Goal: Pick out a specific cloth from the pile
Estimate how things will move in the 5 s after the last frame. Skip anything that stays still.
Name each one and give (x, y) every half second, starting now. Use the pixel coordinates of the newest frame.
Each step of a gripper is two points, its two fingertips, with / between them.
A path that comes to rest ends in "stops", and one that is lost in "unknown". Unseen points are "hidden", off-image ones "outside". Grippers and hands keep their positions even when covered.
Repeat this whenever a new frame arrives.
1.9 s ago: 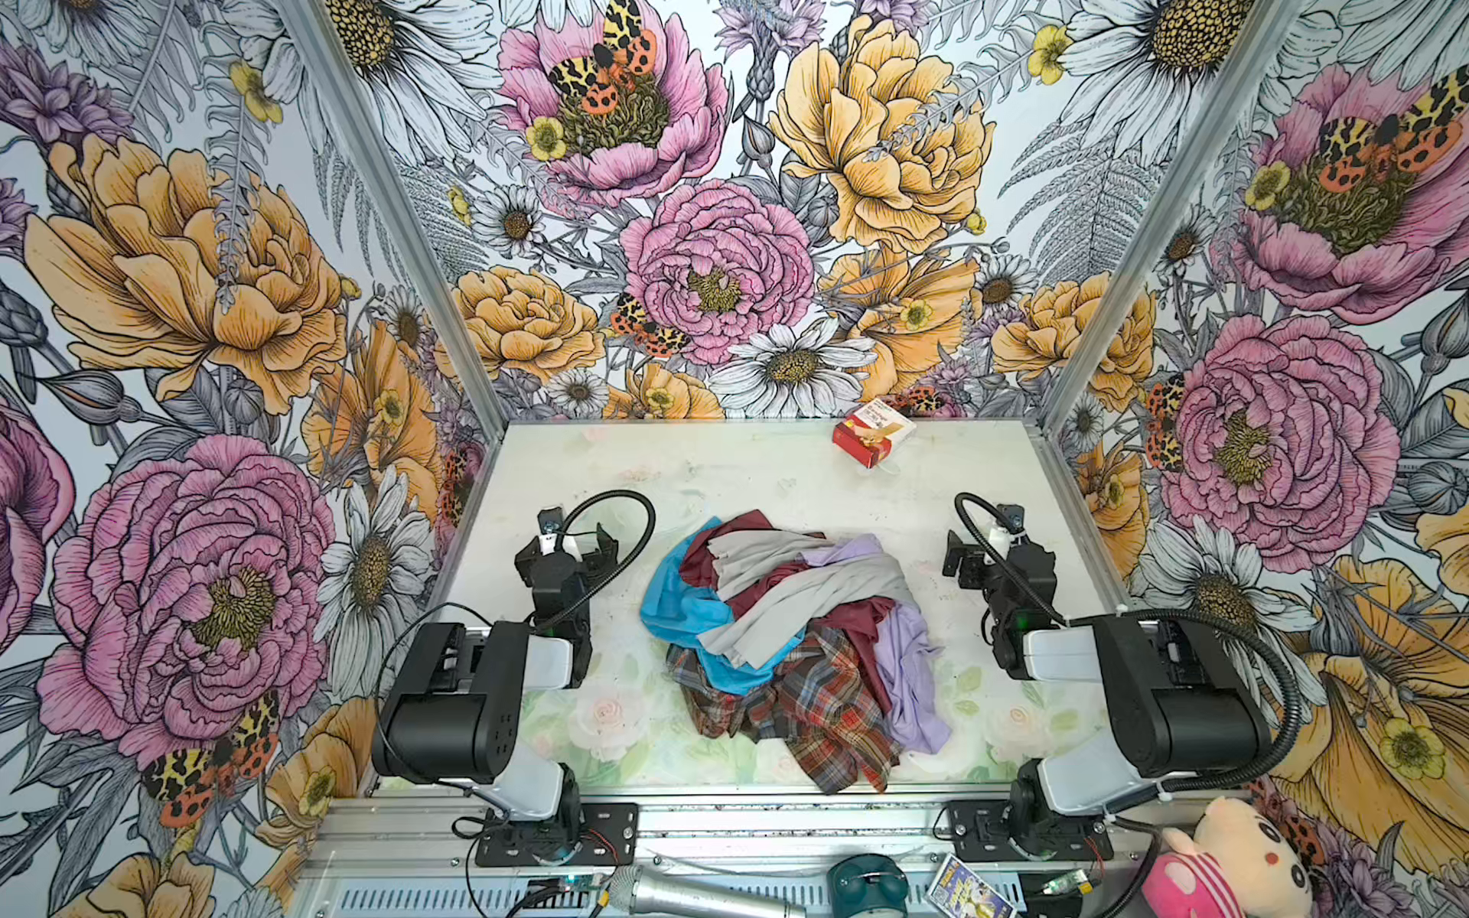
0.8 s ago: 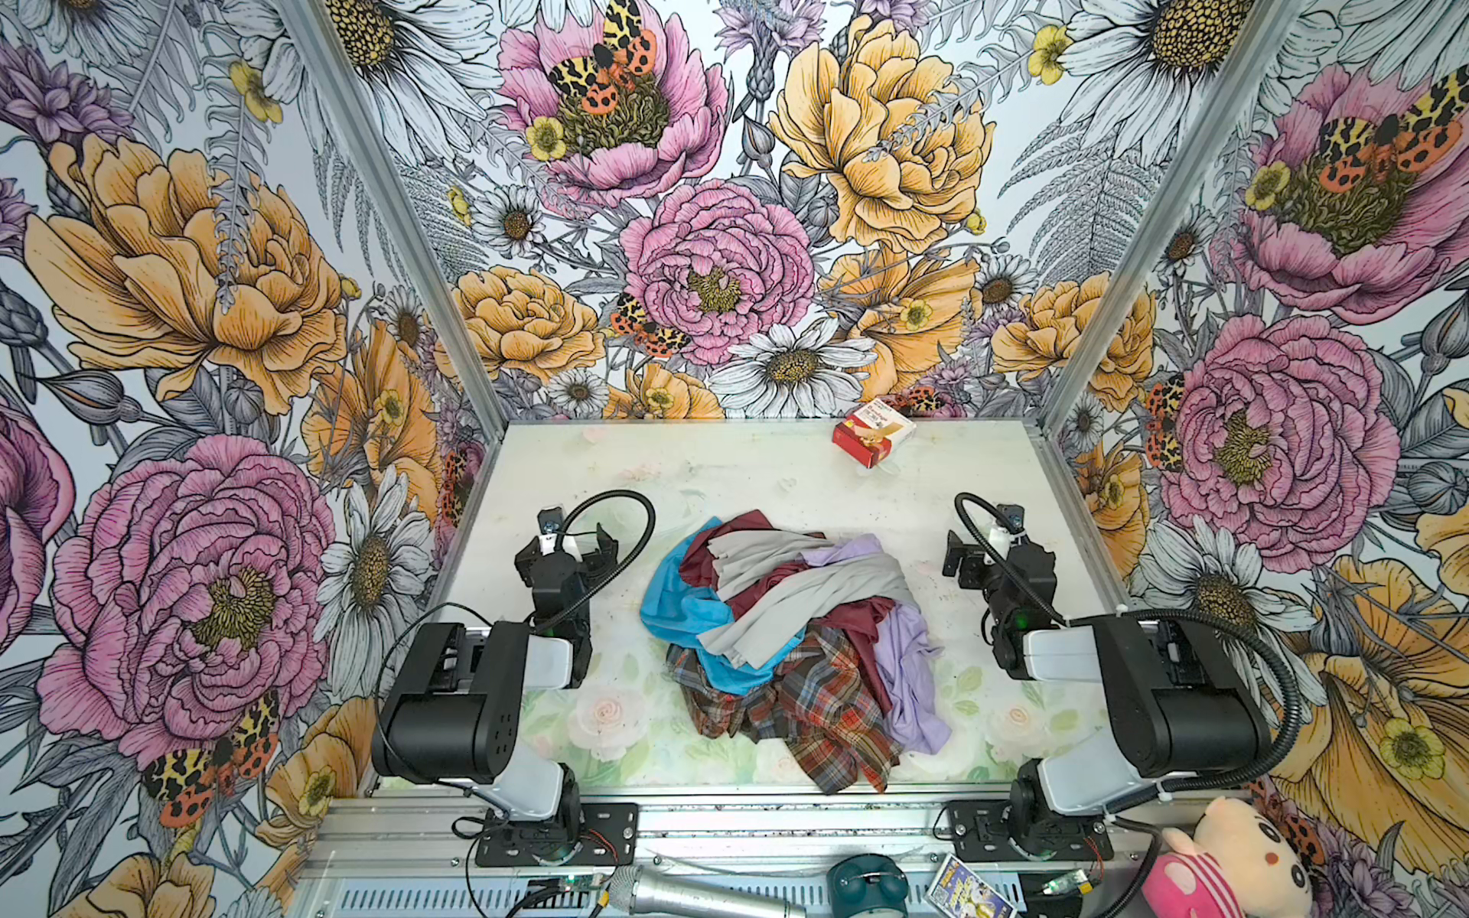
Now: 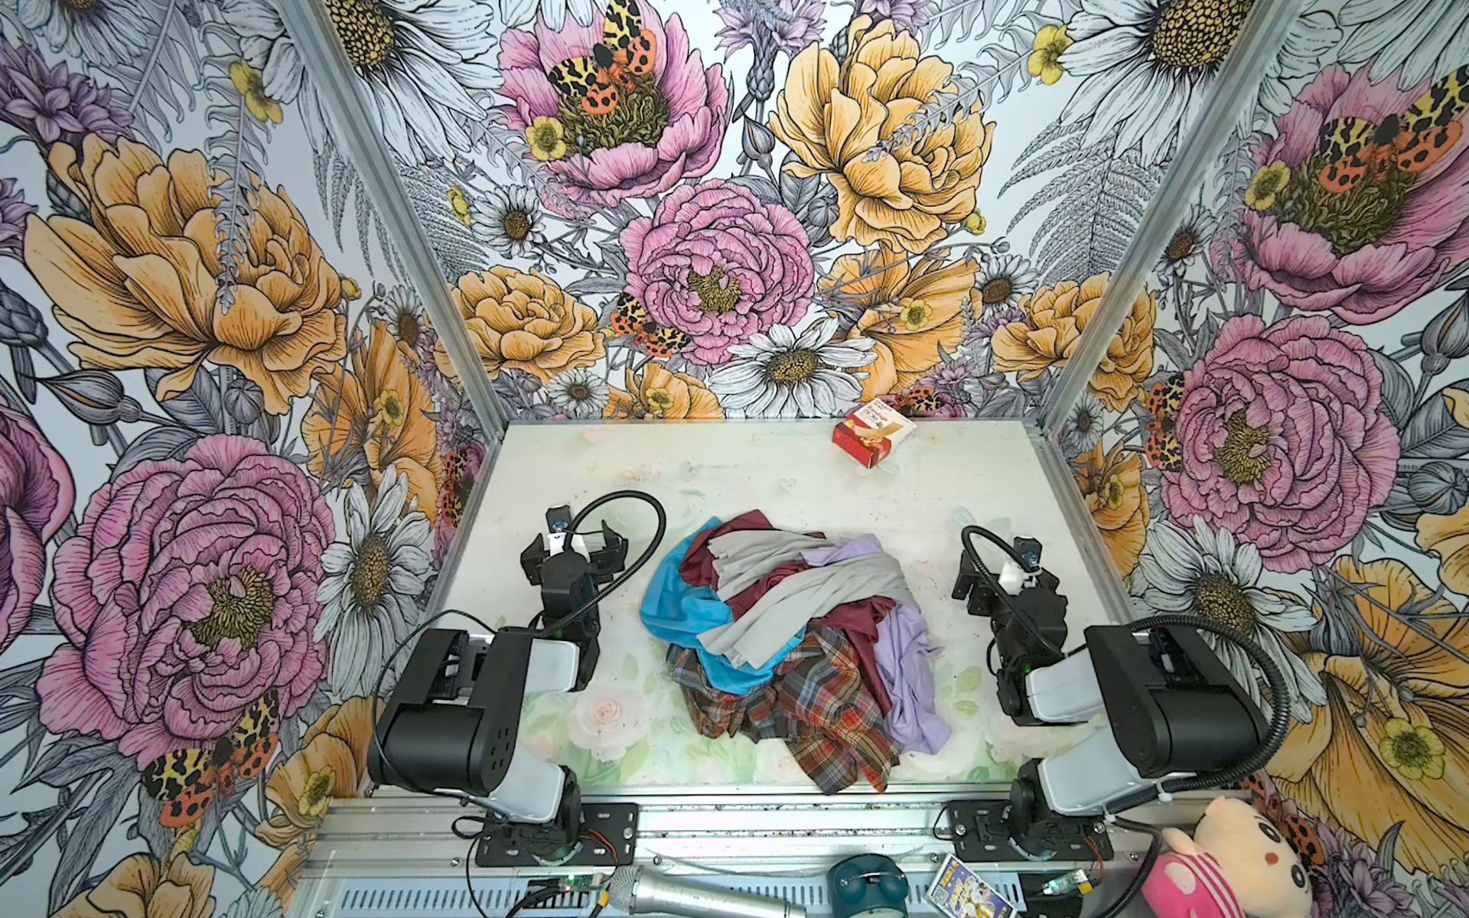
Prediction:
blue cloth: (698, 613) (698, 613) (698, 613) (698, 613) (698, 613) (700, 613) (693, 590) (654, 551) (649, 525) (656, 494) (708, 427)
left gripper: (542, 521)/(606, 509) (567, 450)/(638, 441) (574, 542)/(640, 530) (643, 615)/(675, 567) (659, 636)/(679, 594) (661, 613)/(666, 606) (643, 509)/(650, 505) (629, 459)/(636, 452) (620, 459)/(628, 450) (617, 472)/(627, 458) (644, 480)/(642, 457)
right gripper: (962, 537)/(1024, 546) (973, 491)/(1035, 491) (897, 514)/(914, 496) (863, 555)/(874, 532) (865, 555)/(877, 532) (865, 555)/(877, 532) (817, 537)/(821, 505) (691, 592)/(682, 558) (672, 536)/(663, 513) (681, 451)/(680, 438) (735, 357)/(739, 348)

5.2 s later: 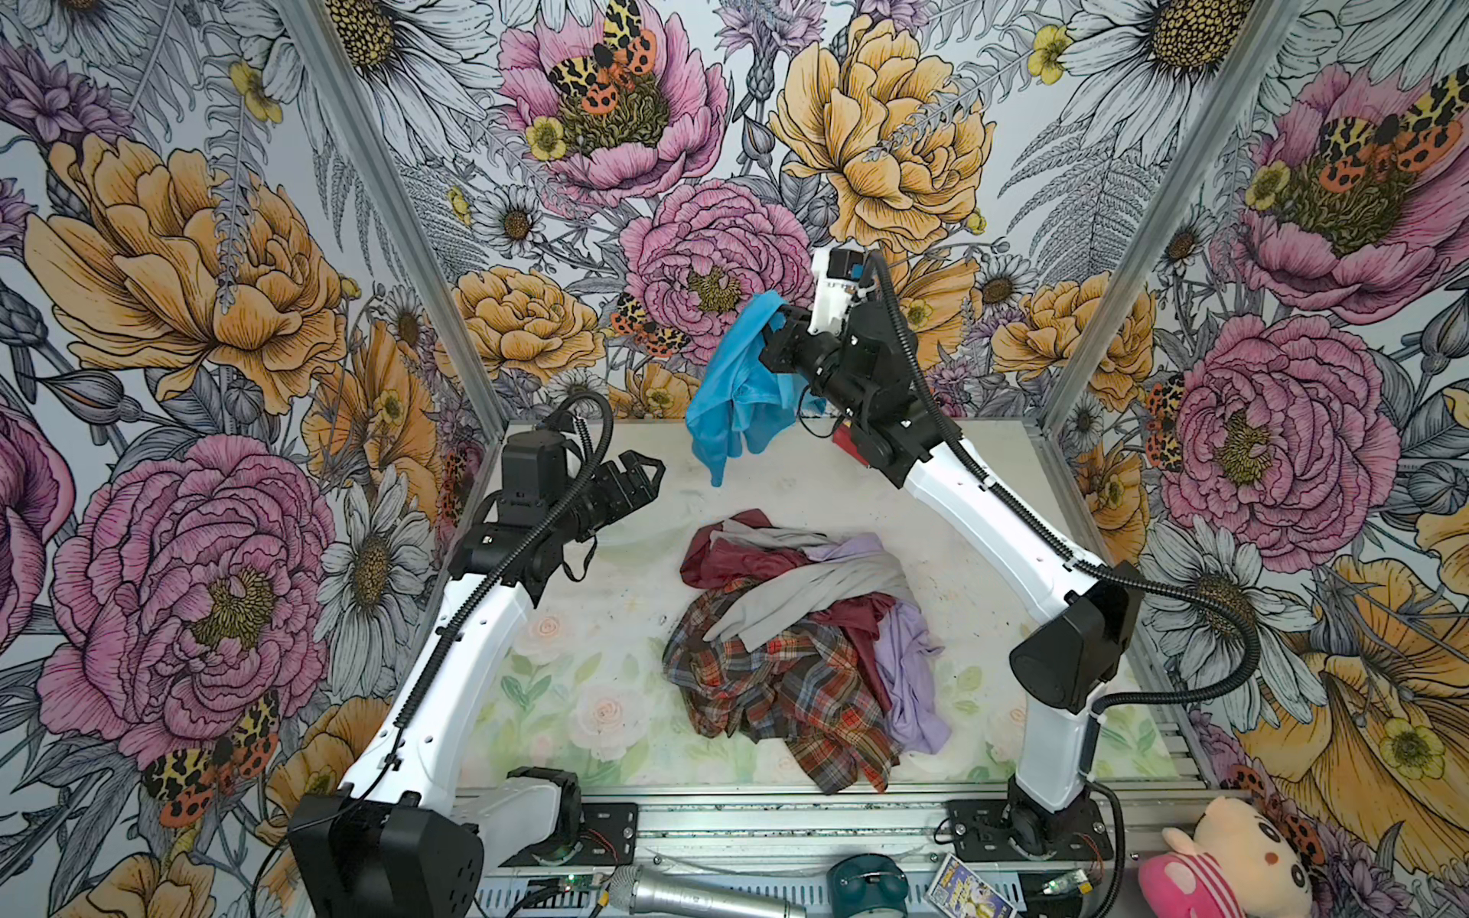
blue cloth: (741, 390) (856, 344) (950, 388) (975, 427) (985, 458) (987, 477) (987, 490) stops
left gripper: (663, 482)/(652, 454) (716, 466)/(700, 441) (762, 503)/(748, 475) (762, 519)/(752, 488) (764, 526)/(755, 496) (764, 527)/(755, 497) (762, 526)/(753, 496) (755, 526)/(746, 496) (742, 517)/(733, 487) (703, 495)/(683, 467) (620, 469)/(665, 473)
right gripper: (769, 317)/(774, 308) (927, 255)/(934, 246) (1005, 294)/(1012, 285) (1029, 351)/(1036, 344) (1021, 408)/(1028, 401) (1013, 447)/(1020, 441) (998, 467)/(1005, 462) (980, 477)/(987, 473) (971, 469)/(993, 484) (975, 421)/(1005, 450) (990, 407)/(1018, 435)

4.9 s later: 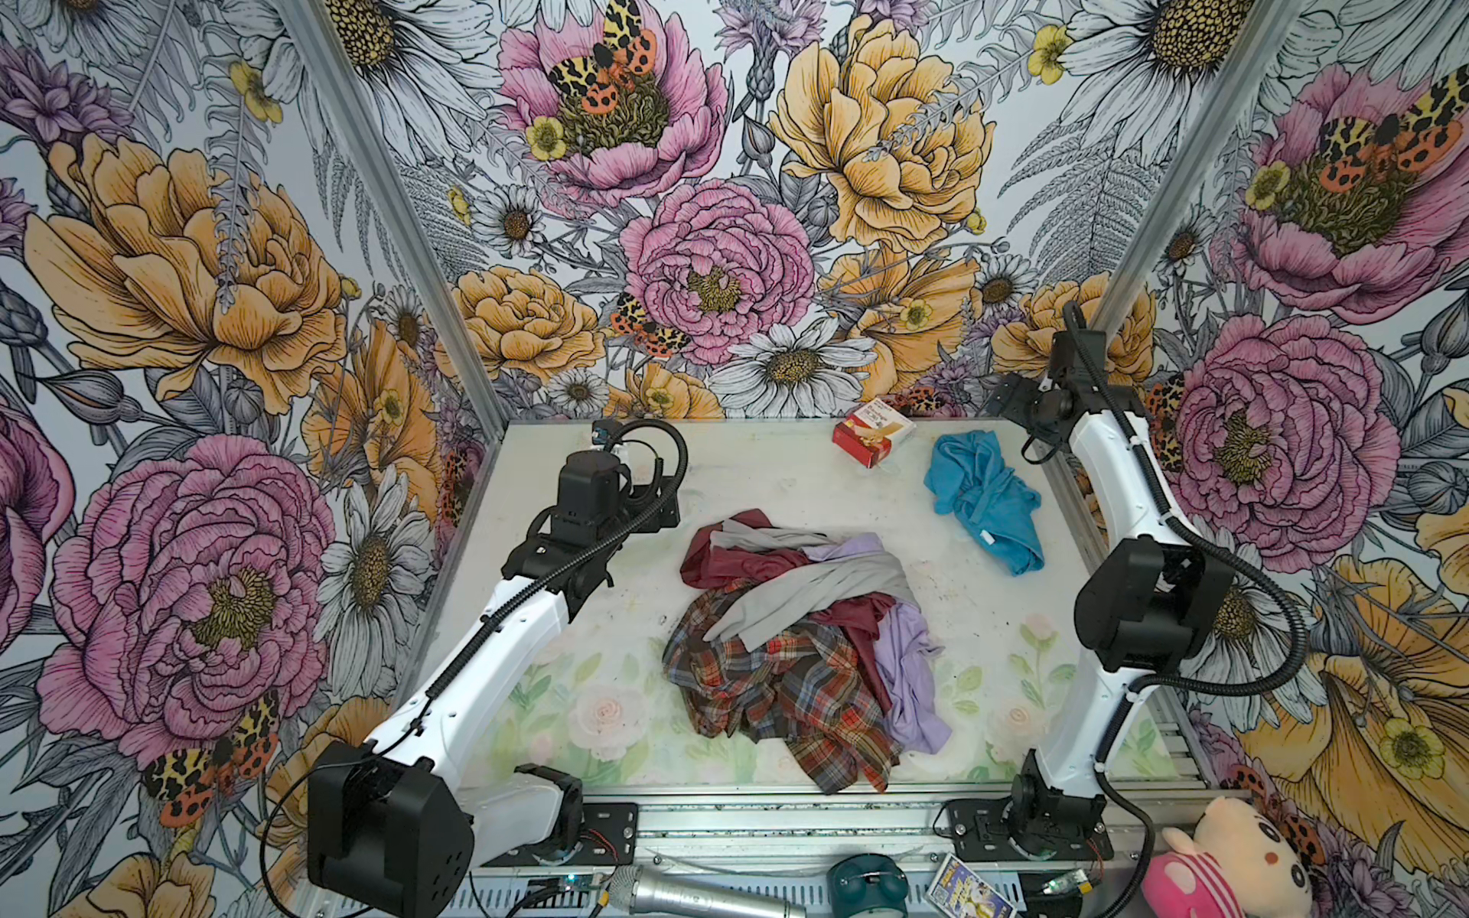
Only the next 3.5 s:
left gripper: (634, 468)/(675, 475) (565, 473)/(624, 466) (530, 498)/(601, 487) (533, 516)/(606, 503) (541, 521)/(608, 509) stops
right gripper: (989, 399)/(1017, 429) (992, 438)/(1021, 457) (982, 505)/(1028, 509) (976, 532)/(1028, 539) (969, 543)/(1028, 550) (956, 546)/(1018, 551) (955, 519)/(1017, 523) (947, 520)/(1009, 523)

